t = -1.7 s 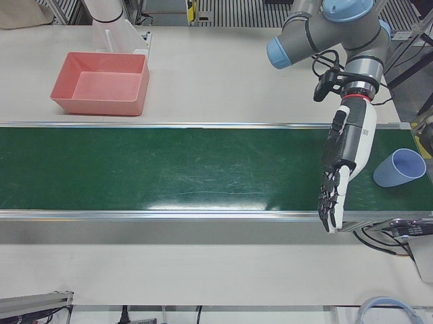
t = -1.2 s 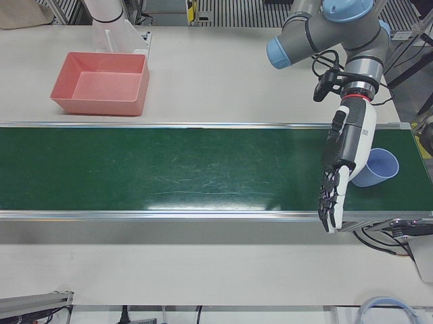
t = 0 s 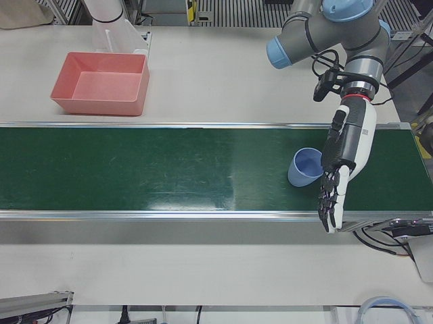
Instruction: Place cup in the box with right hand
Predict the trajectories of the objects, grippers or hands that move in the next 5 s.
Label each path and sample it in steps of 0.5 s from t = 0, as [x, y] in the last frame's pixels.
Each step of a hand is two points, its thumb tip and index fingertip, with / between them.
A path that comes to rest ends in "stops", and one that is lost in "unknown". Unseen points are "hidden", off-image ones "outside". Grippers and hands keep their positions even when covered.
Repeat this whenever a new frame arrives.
blue plastic cup: [307, 167] [280, 167] [253, 167] [226, 166] [198, 166] [170, 166] [142, 166] [114, 165] [87, 165] [60, 165] [33, 165]

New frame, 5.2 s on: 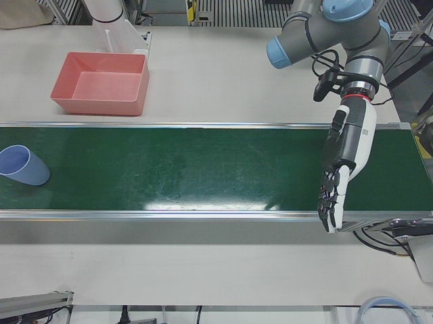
blue plastic cup: [22, 165] hidden hidden hidden hidden hidden hidden hidden hidden hidden [67, 57]

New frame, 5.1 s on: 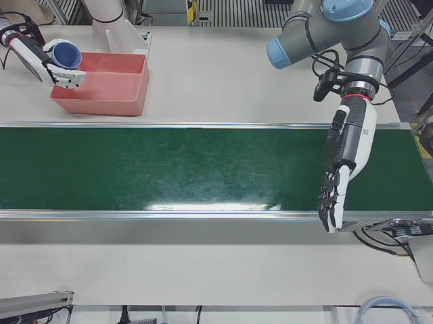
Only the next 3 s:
blue plastic cup: [67, 57] [82, 71] [98, 84] [104, 90] stops
left robot hand: [70, 43]/[85, 74] [70, 36]/[87, 76] [70, 30]/[90, 79] outside outside outside outside

